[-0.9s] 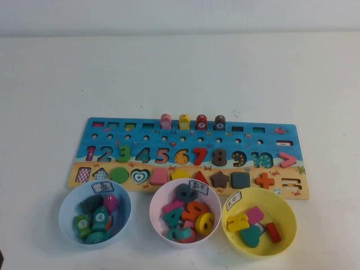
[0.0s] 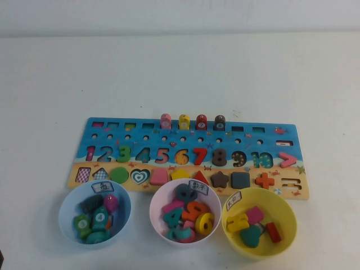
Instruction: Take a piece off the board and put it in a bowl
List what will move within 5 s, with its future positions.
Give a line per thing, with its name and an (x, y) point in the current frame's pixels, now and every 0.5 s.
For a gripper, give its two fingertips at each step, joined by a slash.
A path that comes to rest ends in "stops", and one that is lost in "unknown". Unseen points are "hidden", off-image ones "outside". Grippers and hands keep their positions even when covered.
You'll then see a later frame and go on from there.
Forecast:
pink greater-than sign piece: (287, 160) (287, 160) (287, 160) (287, 160) (287, 160) (287, 160) (288, 160) (288, 160) (289, 159) (290, 156) (291, 149)
robot's right gripper: outside outside (322, 135)/(322, 135) (297, 150)/(310, 143) (277, 160)/(299, 155) (277, 159)/(300, 156) (278, 166)/(299, 164) (282, 166)/(297, 164) (284, 165)/(299, 163) (284, 165)/(299, 163) (286, 158)/(301, 156)

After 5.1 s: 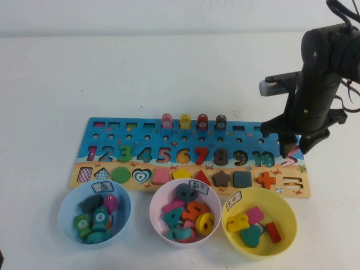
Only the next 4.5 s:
pink greater-than sign piece: (291, 147) (267, 131) (244, 136) hidden (267, 226) (269, 226) stops
robot's right gripper: (285, 154)/(300, 152) (271, 137)/(285, 133) (228, 155)/(241, 148) (219, 195)/(230, 183) (255, 226)/(269, 213) (250, 211)/(270, 194) (344, 190)/(344, 190) outside outside outside

